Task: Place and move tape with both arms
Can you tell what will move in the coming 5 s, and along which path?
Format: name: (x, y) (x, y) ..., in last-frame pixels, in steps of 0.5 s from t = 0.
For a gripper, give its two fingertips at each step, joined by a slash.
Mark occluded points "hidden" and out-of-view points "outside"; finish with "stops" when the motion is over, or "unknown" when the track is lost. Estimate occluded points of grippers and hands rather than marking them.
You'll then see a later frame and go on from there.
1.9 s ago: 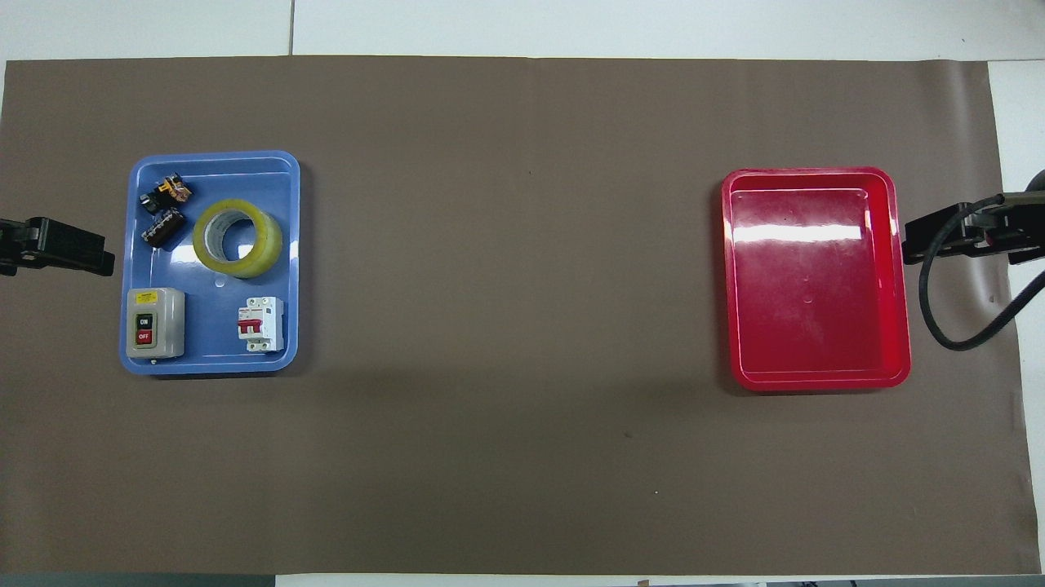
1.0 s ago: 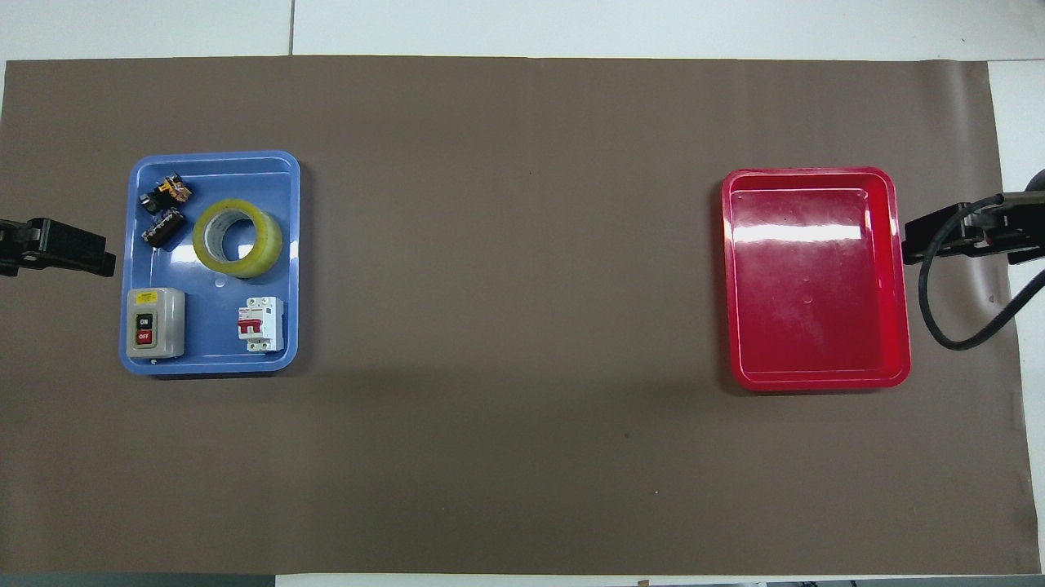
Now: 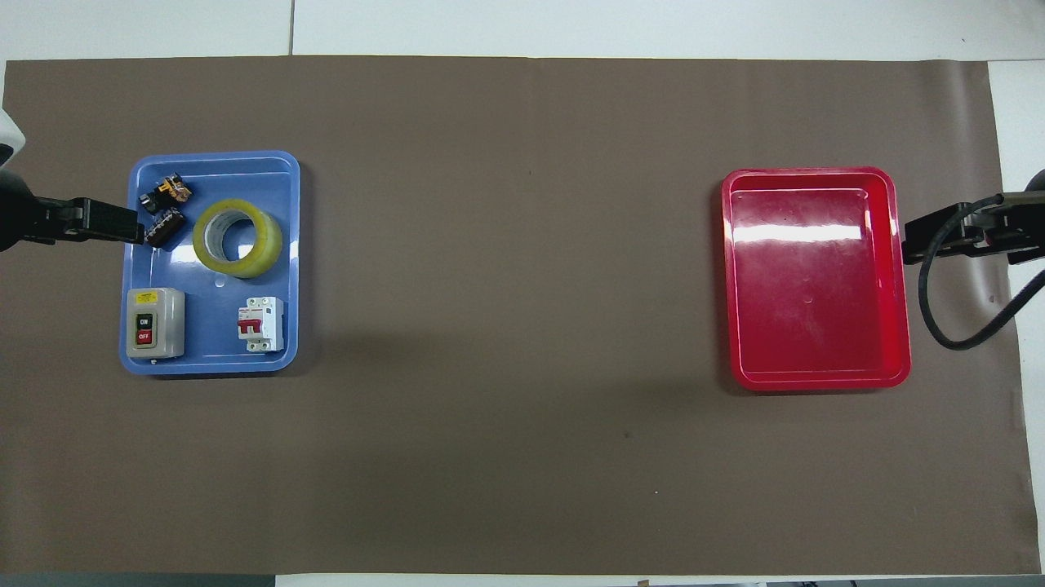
yellow tape roll: (237, 238) (237, 238) (237, 238) (237, 238) (235, 238) (220, 234) (338, 241) (464, 263) (505, 279) (511, 285) (511, 285)
robot's left gripper: (131, 229)/(47, 230) (182, 220)/(113, 223) (205, 229)/(144, 234) (215, 233)/(165, 240) (213, 236)/(191, 240) (192, 236)/(179, 239) (297, 236)/(283, 239) (446, 264)/(433, 269) (481, 278)/(469, 282) (497, 272)/(460, 284) (433, 252)/(371, 268)

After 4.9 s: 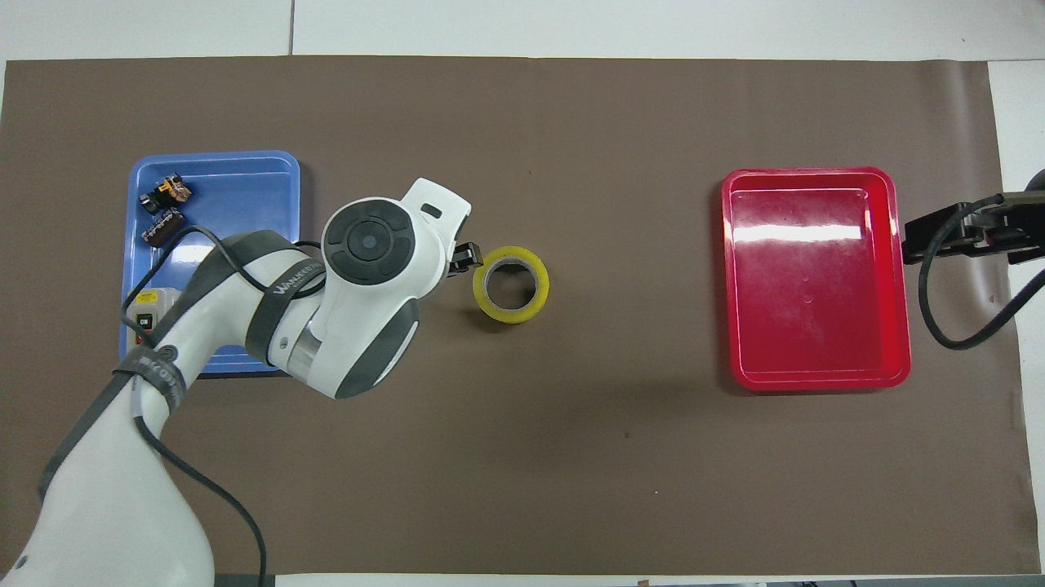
yellow tape roll: (511, 285) (511, 285) (511, 285) (511, 285) (511, 285) (511, 285) (511, 285) (514, 288) (531, 268) (620, 227) (747, 221)
robot's left gripper: (461, 258)/(402, 277) (313, 229)/(243, 243) (175, 245)/(95, 250) (118, 246)/(29, 250) (112, 251)/(22, 256) stops
robot's right gripper: (1013, 251)/(912, 251) (995, 252)/(897, 254) (797, 230)/(713, 246) (624, 257)/(559, 272) (573, 272)/(516, 285) (578, 275)/(524, 288) (571, 278)/(527, 289) (562, 280)/(530, 289) (555, 277)/(542, 280) (649, 214)/(635, 216) (811, 199)/(797, 204)

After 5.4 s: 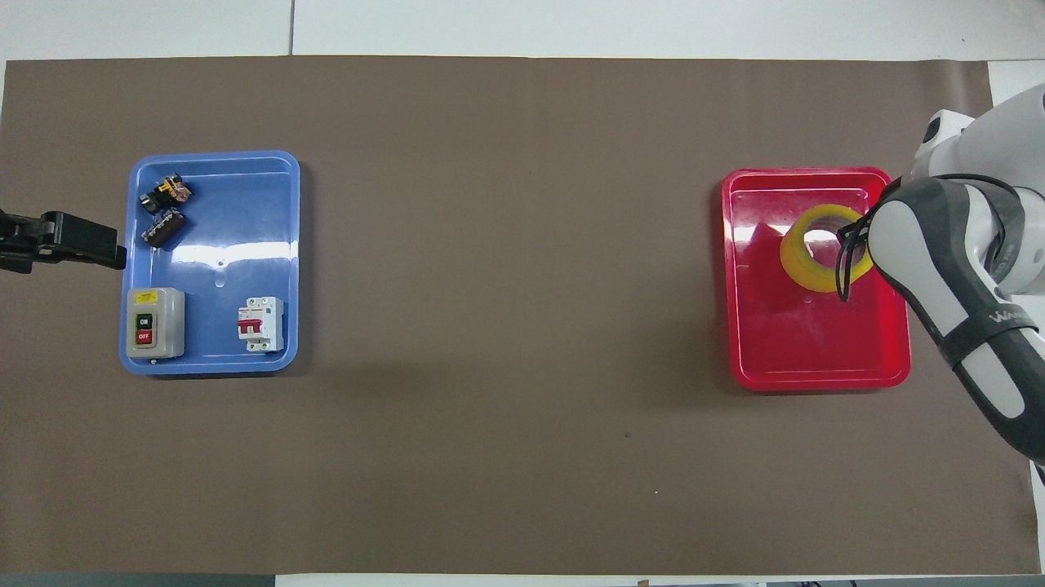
yellow tape roll: (828, 248) (808, 274) (806, 281) stops
robot's right gripper: (858, 236)/(845, 241) (838, 262)/(826, 267) (835, 269)/(823, 275) (852, 263)/(819, 278) (871, 230)/(807, 244) (890, 227)/(812, 224) (1003, 243)/(906, 234) (988, 253)/(890, 244) (997, 253)/(894, 248) (1008, 250)/(904, 249) (1010, 250)/(907, 249)

